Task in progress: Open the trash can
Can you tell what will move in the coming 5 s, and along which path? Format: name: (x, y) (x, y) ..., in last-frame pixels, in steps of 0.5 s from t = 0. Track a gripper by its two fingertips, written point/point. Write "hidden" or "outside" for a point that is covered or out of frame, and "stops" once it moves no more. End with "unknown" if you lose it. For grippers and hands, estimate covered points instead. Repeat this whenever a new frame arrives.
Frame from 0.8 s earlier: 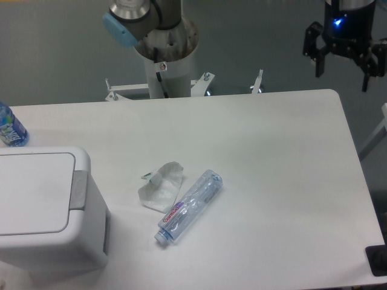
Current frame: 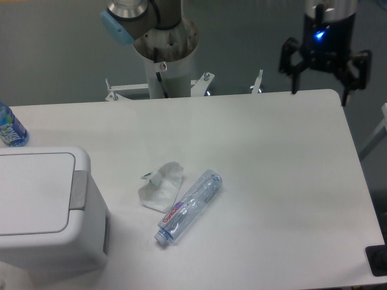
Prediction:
gripper: (346, 101)/(299, 92) (286, 140)/(236, 138) (194, 172)/(144, 174) (152, 181)/(101, 184) (133, 193)/(82, 195) (134, 195)/(83, 197) (134, 196)/(84, 198) (130, 196)/(81, 198) (129, 197)/(80, 198) (131, 198)/(81, 199) (135, 199)/(86, 200)

